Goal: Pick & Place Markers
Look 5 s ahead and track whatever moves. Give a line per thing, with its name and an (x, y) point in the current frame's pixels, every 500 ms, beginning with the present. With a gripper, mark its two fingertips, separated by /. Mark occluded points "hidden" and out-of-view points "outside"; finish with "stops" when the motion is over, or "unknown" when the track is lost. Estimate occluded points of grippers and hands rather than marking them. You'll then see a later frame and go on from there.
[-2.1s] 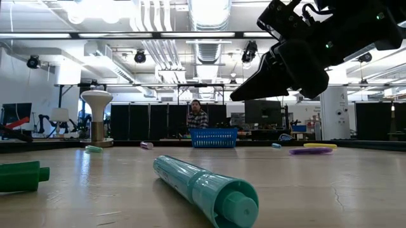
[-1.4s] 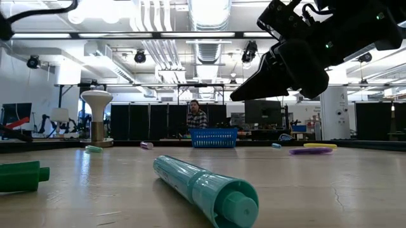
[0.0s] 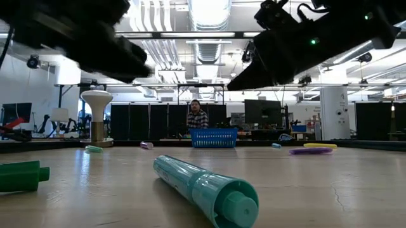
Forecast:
purple pen: (311, 151) (311, 151) (311, 151) (311, 151) (311, 151) (310, 149) (263, 104) (228, 37) (195, 35) (188, 35) (187, 34)
robot's left gripper: (145, 71)/(145, 71) (155, 96)/(155, 96) (157, 103)/(157, 103) (162, 102)/(162, 99) (160, 106)/(159, 103) (160, 106)/(159, 103) (165, 94)/(163, 90) (175, 51)/(172, 43) (183, 35)/(180, 26) (184, 29)/(180, 20) (190, 21)/(187, 14)
robot's right gripper: (229, 88)/(230, 88) (257, 70)/(257, 71) (301, 106)/(299, 107) (312, 130)/(308, 128) (322, 151)/(317, 148) (322, 153)/(321, 152) (269, 110)/(269, 111) (229, 47)/(228, 50) (191, 43)/(191, 46) (185, 41)/(185, 44) (185, 41)/(185, 44)

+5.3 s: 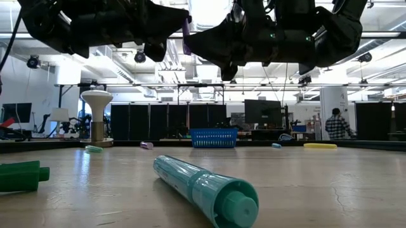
purple pen: (187, 34) (100, 43) (13, 51) hidden hidden hidden hidden hidden hidden hidden hidden
robot's left gripper: (189, 20)/(188, 18) (169, 28)/(168, 26) (56, 40)/(55, 37) outside outside outside (9, 58)/(1, 54) (156, 54)/(156, 54) (143, 73)/(143, 73) (142, 77)/(142, 77) (142, 79)/(142, 79)
robot's right gripper: (185, 41)/(185, 44) (188, 56)/(189, 64) (191, 70)/(191, 74) (192, 76)/(193, 78) (192, 76)/(193, 78) (193, 77)/(193, 79) (193, 80)/(194, 81) (246, 80)/(247, 82) (341, 92)/(344, 95) outside outside

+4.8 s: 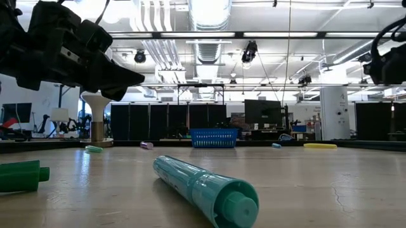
blue marker: hidden hidden (388, 102) (317, 105) (229, 109) hidden hidden hidden hidden hidden hidden
robot's left gripper: (142, 78)/(142, 78) (141, 80)/(141, 80) (142, 81)/(142, 81) (141, 83)/(141, 83) (140, 85)/(140, 85) (140, 86)/(140, 86) (143, 91)/(143, 91) (147, 87)/(147, 87) (150, 89)/(150, 89) (149, 92)/(149, 92) (150, 94)/(150, 94)
robot's right gripper: outside outside outside (234, 72)/(237, 73) (198, 94)/(199, 93) (199, 120)/(201, 118) (215, 113)/(216, 112) (245, 102)/(245, 102) (276, 116)/(276, 116) (270, 141)/(278, 141) (277, 149)/(279, 149)

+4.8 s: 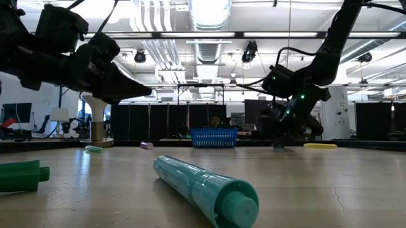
light blue pen: (277, 146) (271, 142) (218, 68) (184, 37) (179, 33) (174, 23) (172, 17) (172, 17) (172, 15) (173, 12) (173, 9)
robot's left gripper: (149, 92)/(149, 92) (152, 88)/(152, 86) (157, 56)/(154, 49) (164, 31)/(161, 24) (166, 30)/(163, 24) (167, 31)/(165, 24) (169, 18)/(166, 10) (169, 15)/(167, 10) (168, 12)/(167, 9) (171, 10)/(168, 4) (172, 9)/(168, 2)
robot's right gripper: (275, 148)/(281, 148) (275, 145)/(276, 145) (228, 78)/(228, 79) (196, 47)/(197, 48) (182, 44)/(183, 45) (183, 31)/(185, 32) (182, 30)/(183, 31) (182, 29)/(183, 30) (181, 30)/(185, 35) stops

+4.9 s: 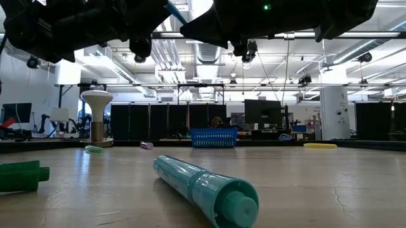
robot's left gripper: (172, 10)/(168, 3) (175, 6)/outside (174, 2)/outside (154, 16)/(152, 13) (3, 49)/outside outside outside outside (123, 108)/(123, 108) (138, 118)/(141, 117) (145, 134)/(152, 135)
robot's right gripper: (182, 32)/(184, 34) (180, 30)/(181, 31) (179, 27)/(181, 30) (180, 45)/(184, 49) (182, 52)/(185, 54) (183, 55)/(185, 56) (184, 57)/(186, 58) (183, 57)/(185, 59) (184, 59)/(185, 61) (184, 62)/(186, 63) (184, 63)/(186, 64)

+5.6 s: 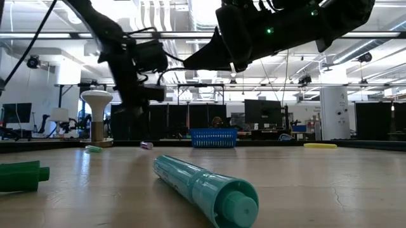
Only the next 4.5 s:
pink-purple marker: (147, 145) (147, 145) (140, 145) (131, 145) (133, 144) (136, 140) (148, 123) (188, 99) (205, 118) (207, 123)
robot's left gripper: (146, 133)/(143, 137) (145, 135)/(141, 139) (147, 141)/(142, 146) (141, 145)/(136, 149) (137, 146)/(135, 147) (148, 141)/(145, 142) (160, 115)/(158, 116) (196, 90)/(196, 90) (212, 107)/(212, 108) (215, 114)/(216, 115)
robot's right gripper: (185, 65)/(187, 66) (185, 66)/(187, 67) (186, 68)/(187, 68) (186, 68)/(187, 69) (186, 68)/(188, 69) (187, 70)/(188, 71) (188, 73)/(189, 74) (189, 76)/(190, 77) (233, 92)/(233, 92) (251, 90)/(252, 89)

